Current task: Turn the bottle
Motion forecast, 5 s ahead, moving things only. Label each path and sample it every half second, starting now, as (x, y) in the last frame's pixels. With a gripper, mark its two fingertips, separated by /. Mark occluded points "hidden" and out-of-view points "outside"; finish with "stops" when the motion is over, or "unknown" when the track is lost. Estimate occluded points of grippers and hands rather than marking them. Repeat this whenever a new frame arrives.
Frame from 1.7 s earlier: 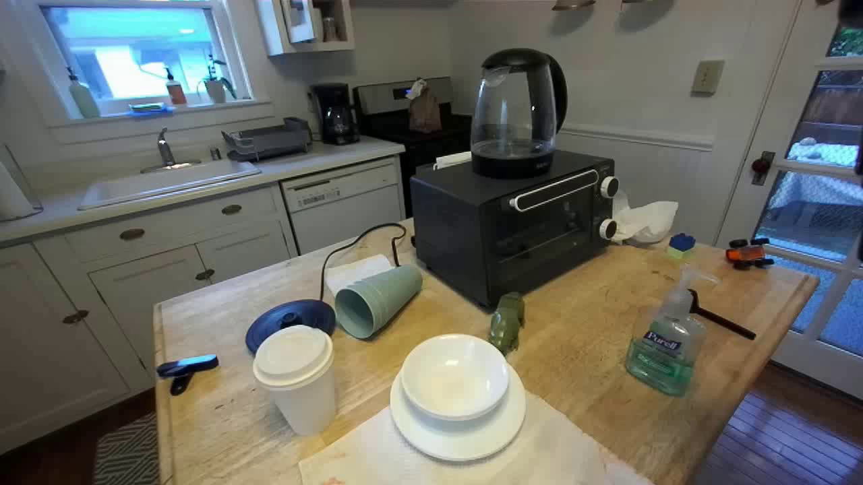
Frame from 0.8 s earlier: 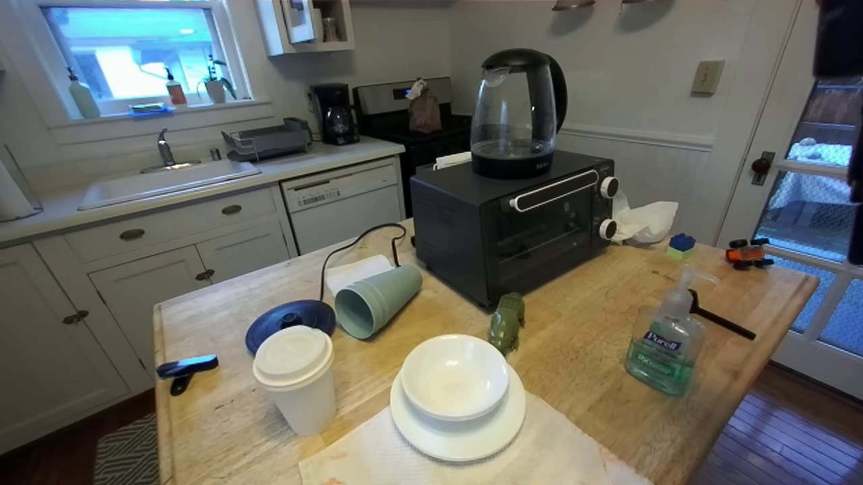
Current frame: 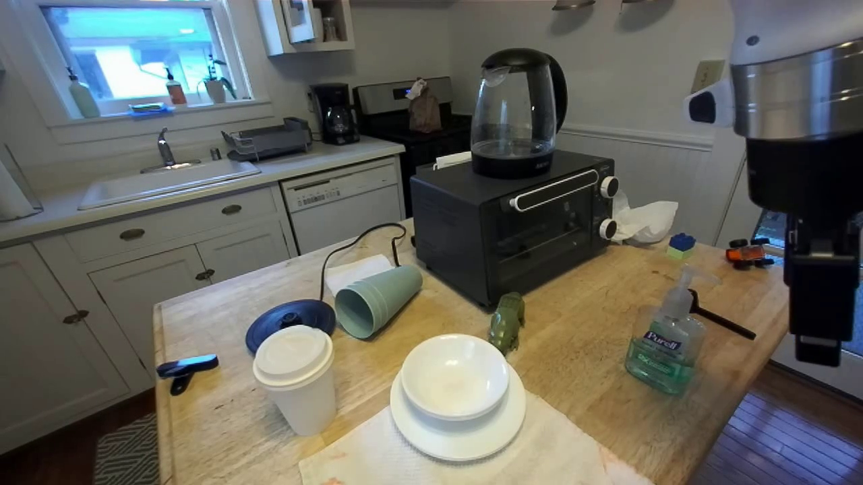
gripper: (817, 289)/(816, 357) (794, 294)/(786, 356) (789, 297)/(783, 357) (751, 293)/(748, 348) (725, 282)/(711, 331) (718, 279)/(692, 321) (697, 270)/(667, 308) (675, 277)/(656, 299) (686, 266)/(656, 302) (700, 275)/(677, 304) (692, 274)/(685, 282)

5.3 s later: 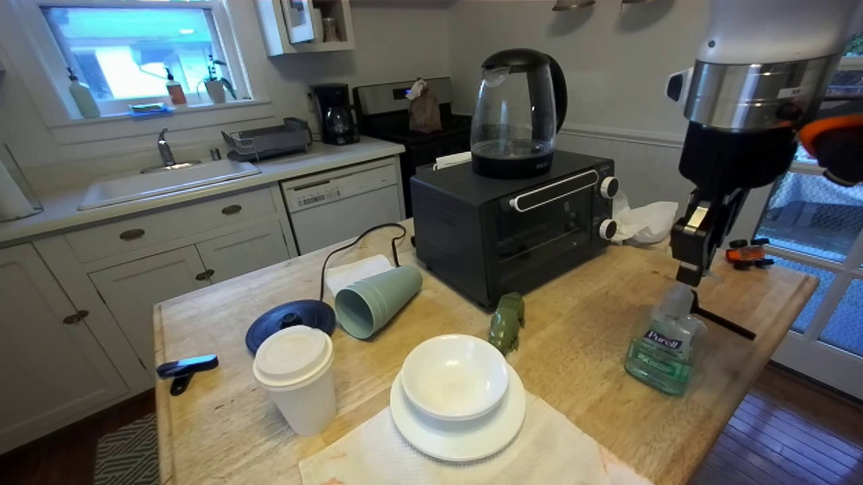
Purell hand sanitizer pump bottle: (666, 342) (678, 330) (688, 317) (687, 313) (687, 308) (684, 307) (680, 309) (674, 311) (667, 313) stops
gripper: (693, 272)/(686, 280) (710, 261)/(699, 267) (723, 253)/(710, 258) (724, 254)/(710, 259) (720, 236)/(703, 239) (723, 249)/(703, 248) (716, 253)/(697, 250) (708, 258)/(689, 254) (703, 257)/(685, 253) (703, 267)/(685, 262) (720, 264)/(667, 251)

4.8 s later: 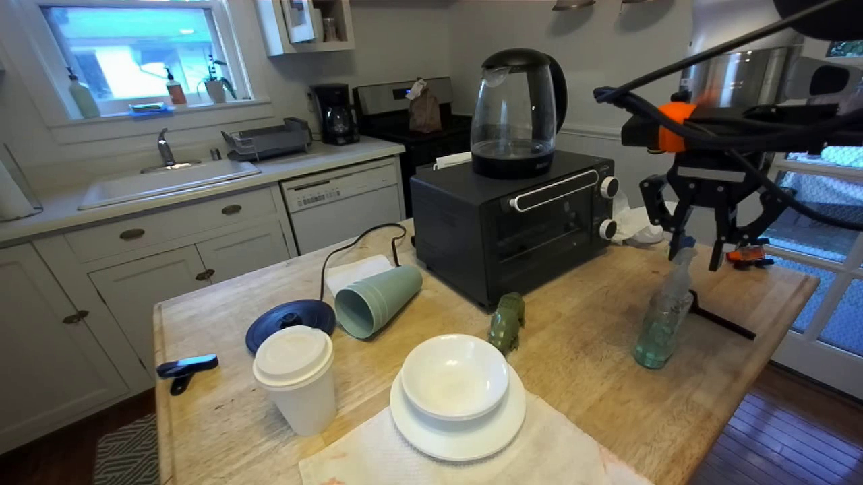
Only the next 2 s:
gripper: (712, 267)/(676, 259) (729, 254)/(652, 237) (727, 221)/(644, 213) (711, 192)/(638, 191) (692, 187)/(640, 191)

